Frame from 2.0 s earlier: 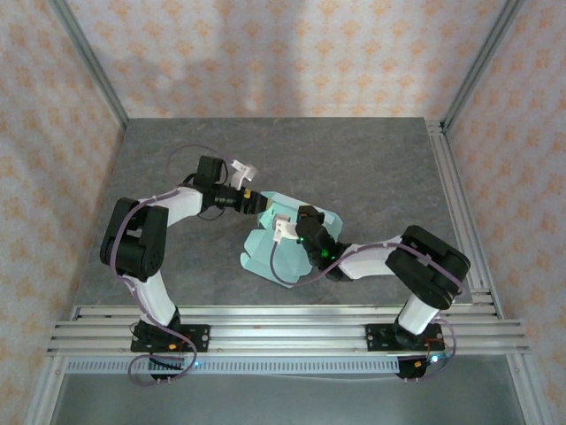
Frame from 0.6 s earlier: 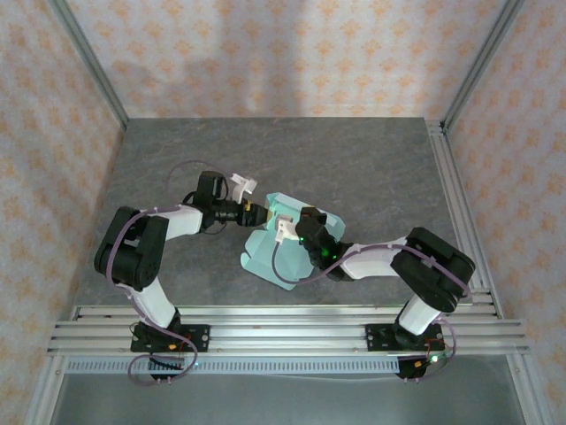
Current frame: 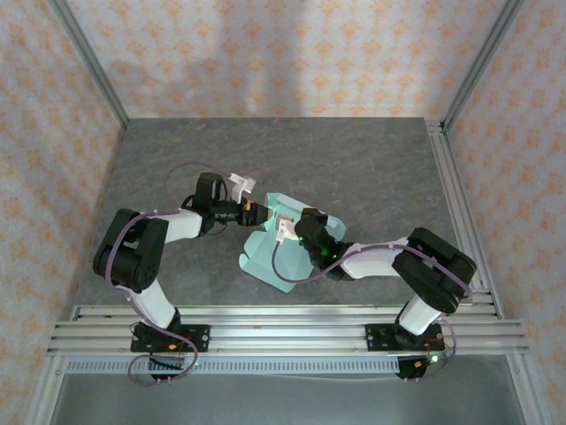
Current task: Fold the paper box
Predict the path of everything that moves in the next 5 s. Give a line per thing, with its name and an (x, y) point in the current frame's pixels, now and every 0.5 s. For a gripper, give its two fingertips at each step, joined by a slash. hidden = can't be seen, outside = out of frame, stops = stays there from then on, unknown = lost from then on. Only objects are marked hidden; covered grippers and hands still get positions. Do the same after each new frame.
robot's left gripper: (264, 208)/(273, 212) (246, 199)/(256, 200) (261, 203)/(269, 206) (263, 206)/(271, 210) (248, 196)/(265, 200) (237, 199)/(257, 204) (231, 201)/(253, 205) stops
robot's right gripper: (307, 210)/(307, 210) (308, 210)/(308, 210) (308, 210)/(308, 210) (307, 209)/(307, 209) (309, 210)/(309, 210) (312, 207)/(313, 207) (309, 204)/(309, 203) (312, 215)/(318, 212) (312, 215)/(321, 212) (314, 222)/(319, 220) (314, 221)/(319, 219)

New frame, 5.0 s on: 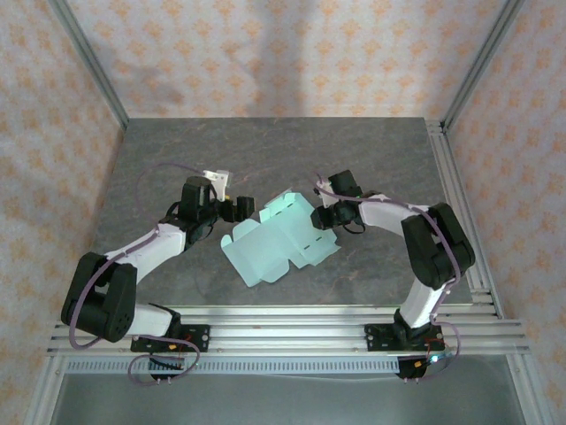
mint green paper box: (280, 238) (280, 238) (280, 238) (278, 236) (281, 233) (287, 229) (293, 226) (296, 224) stops
robot's left gripper: (230, 197)/(252, 201) (231, 197)/(253, 201) (231, 197)/(253, 201) (231, 197)/(253, 201) (229, 197)/(253, 200) (229, 197)/(253, 199) (229, 195)/(253, 196) (238, 195)/(259, 197) (251, 190)/(267, 193) (255, 192)/(270, 195) (262, 188)/(275, 191)
robot's right gripper: (314, 221)/(319, 219) (314, 221)/(319, 219) (314, 222)/(319, 220) (316, 220)/(316, 220) (317, 211)/(317, 211) (317, 201)/(318, 201) (314, 199)/(314, 198) (311, 191)/(311, 191) stops

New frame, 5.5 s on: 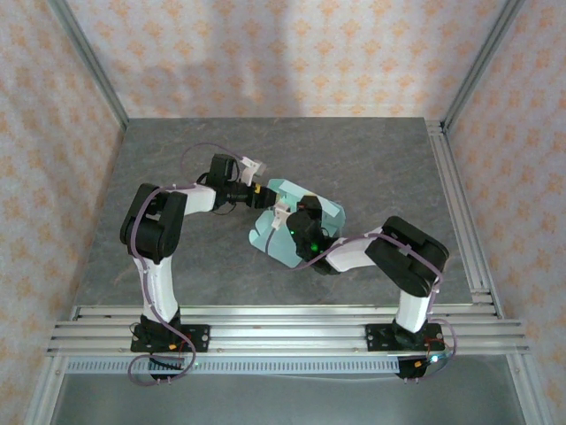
mint green paper box: (296, 222) (297, 231) (296, 232) (294, 230) (291, 225) (287, 223) stops
robot's left gripper: (269, 192)/(279, 197) (267, 195)/(278, 200) (271, 196)/(273, 198) (271, 201)/(272, 202) (267, 204)/(269, 205) (263, 207)/(266, 208) (260, 209)/(266, 211) (234, 199)/(248, 202) (234, 192)/(241, 191) (249, 198)/(259, 199) (250, 203)/(260, 205)
robot's right gripper: (311, 195)/(311, 195) (314, 202)/(314, 202) (315, 201)/(315, 201) (310, 197)/(310, 197) (304, 194)/(304, 194) (298, 194)/(298, 194) stops

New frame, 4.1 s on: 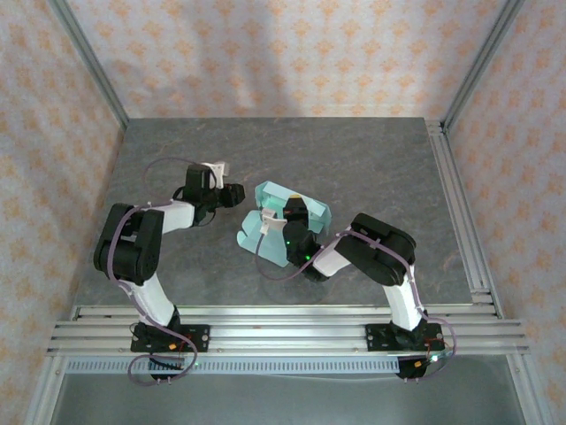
robot's left gripper: (236, 191)/(244, 191) (250, 199)/(259, 200) (251, 204)/(261, 205) (256, 205)/(266, 207) (261, 202)/(269, 204) (264, 203)/(271, 205) (267, 203)/(268, 204) (267, 203)/(267, 203) (263, 202)/(264, 202) (265, 201)/(265, 201) (270, 200)/(270, 200)
robot's right gripper: (295, 195)/(295, 195) (296, 196)/(296, 196) (296, 196)/(296, 196) (296, 196)/(296, 196) (296, 196)/(296, 196) (297, 197)/(297, 197) (298, 198)/(298, 198) (290, 208)/(297, 193) (290, 197)/(311, 181) (297, 157)/(319, 156) (290, 185)/(305, 187)

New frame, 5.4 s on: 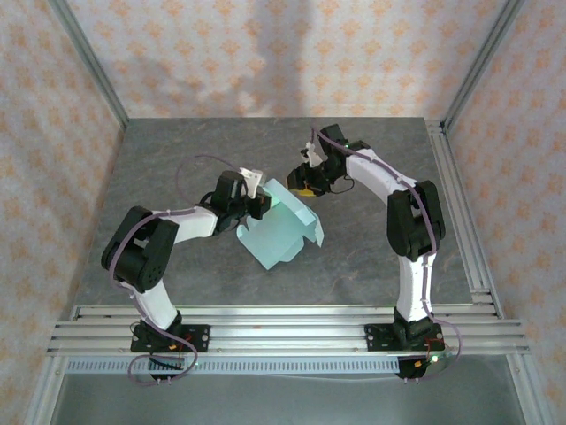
mint green paper box: (279, 224) (272, 220) (280, 218) (290, 205) (291, 193) (291, 191) (291, 190) (291, 191) (291, 191) (290, 188) (290, 183)
robot's left gripper: (270, 199)/(270, 199) (269, 197)/(269, 197) (268, 197)/(268, 197) (267, 191)/(268, 191) (267, 181)/(267, 181) stops
robot's right gripper: (287, 190)/(298, 193) (281, 191)/(290, 195) (283, 189)/(293, 194) (318, 166)/(332, 175) (330, 148)/(348, 155) (287, 148)/(307, 149) (290, 157)/(305, 160) (290, 161)/(298, 164) (291, 160)/(291, 160) (293, 160)/(310, 165) (352, 163)/(365, 173)

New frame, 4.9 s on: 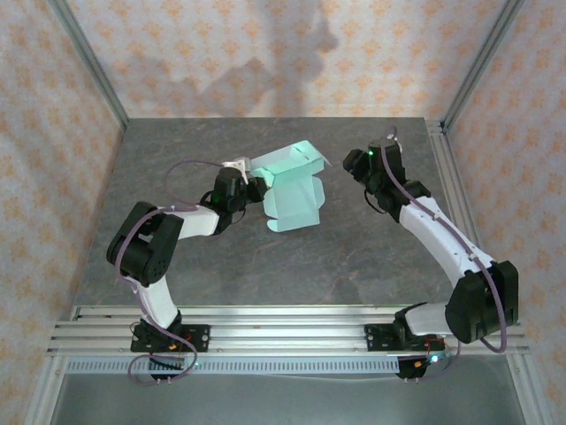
mint green paper box: (290, 184) (290, 179) (291, 173) (291, 173) (290, 173) (289, 172) (287, 179) (285, 186) (285, 190) (286, 192) (288, 196)
robot's left gripper: (265, 182)/(265, 181) (267, 179)/(267, 179) (268, 179)/(268, 179) (267, 177)/(267, 177) (266, 176)/(266, 176) (266, 176)/(266, 176) (263, 180)/(263, 180) (263, 187)/(263, 187) (261, 190)/(261, 190) (260, 194)/(260, 194) (261, 198)/(261, 198)
robot's right gripper: (351, 158)/(364, 168) (325, 161)/(334, 172) (314, 158)/(320, 169) (328, 155)/(332, 167) (311, 157)/(315, 166) (316, 155)/(321, 163) (339, 142)/(350, 147) (311, 153)/(319, 151) (294, 163)/(300, 159) (293, 166)/(297, 162) (296, 164)/(297, 163)

